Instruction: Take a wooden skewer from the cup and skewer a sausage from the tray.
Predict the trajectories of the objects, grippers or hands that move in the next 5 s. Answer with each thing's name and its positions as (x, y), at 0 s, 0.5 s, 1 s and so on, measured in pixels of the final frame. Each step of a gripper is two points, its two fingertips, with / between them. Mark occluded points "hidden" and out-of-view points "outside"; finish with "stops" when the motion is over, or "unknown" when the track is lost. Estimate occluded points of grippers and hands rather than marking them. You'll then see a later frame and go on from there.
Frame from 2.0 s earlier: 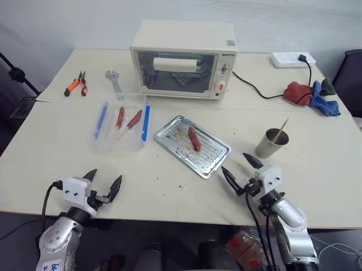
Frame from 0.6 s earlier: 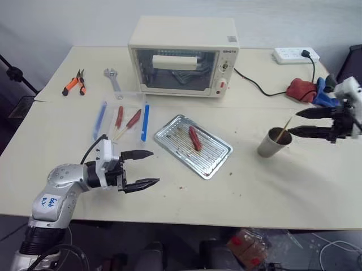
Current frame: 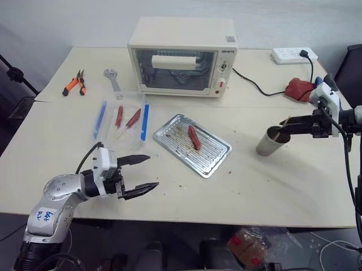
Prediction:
wooden skewer: (278, 135) (288, 120) (261, 113) (215, 119) (220, 115) (218, 117) (144, 141) (119, 143) (125, 143) (126, 145) (127, 145)
left gripper: (150, 157)/(159, 183) (154, 154)/(162, 181) (177, 134)/(190, 161) (206, 111)/(225, 139) (208, 114)/(218, 129) (213, 118)/(215, 121) (143, 139)/(145, 142) (120, 142)/(122, 145) (127, 141)/(128, 144) (130, 142)/(131, 145) (131, 142)/(132, 145)
right gripper: (275, 129)/(279, 123) (291, 112)/(292, 110) (268, 104)/(269, 102) (223, 111)/(225, 108) (228, 107)/(230, 104) (226, 110)/(228, 107) (240, 175)/(246, 156) (225, 171)/(234, 150) (193, 149)/(208, 134) (188, 148)/(201, 137) (189, 147)/(200, 138)

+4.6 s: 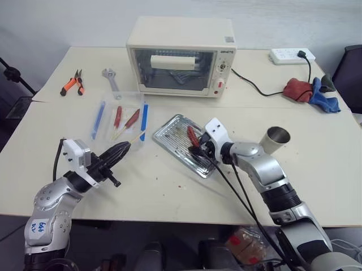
wooden skewer: (126, 145) (128, 145) (129, 146) (134, 149) (148, 168) (156, 175) (159, 175) (159, 177) (161, 176) (165, 176) (172, 176)
red sausage: (194, 138) (193, 138) (192, 137) (191, 142) (200, 166) (202, 174) (203, 173) (203, 174) (203, 175) (202, 175) (198, 175)
left gripper: (130, 142)/(131, 145) (131, 142)/(133, 145) (133, 142)/(135, 145) (136, 146)/(137, 149) (145, 167)/(145, 170) (152, 173)/(152, 177) (155, 173)/(155, 177) (155, 175)/(155, 179) (157, 173)/(157, 177) (161, 173)/(161, 177) (168, 173)/(168, 177)
right gripper: (188, 148)/(201, 138) (190, 147)/(200, 139) (191, 146)/(200, 139) (197, 150)/(202, 144) (209, 169)/(211, 162) (212, 177)/(213, 169) (212, 177)/(213, 168) (213, 178)/(214, 169) (212, 179)/(214, 170) (211, 179)/(212, 170) (207, 178)/(209, 170)

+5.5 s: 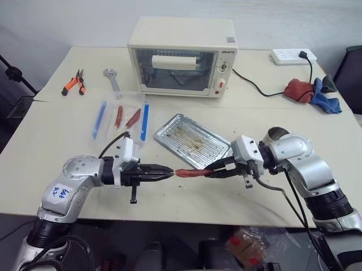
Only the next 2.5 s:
wooden skewer: (178, 173) (180, 172) (186, 170) (169, 165) (128, 117) (127, 124)
red sausage: (195, 173) (195, 171) (197, 168) (181, 163) (136, 108) (131, 116)
left gripper: (174, 171)/(174, 174) (176, 169)/(176, 173) (183, 167)/(183, 171) (166, 163)/(166, 167) (125, 117)/(127, 120) (115, 104)/(124, 108)
right gripper: (204, 176)/(205, 168) (204, 175)/(205, 167) (204, 173)/(205, 166) (215, 190)/(209, 159) (233, 160)/(243, 130) (230, 156)/(246, 127)

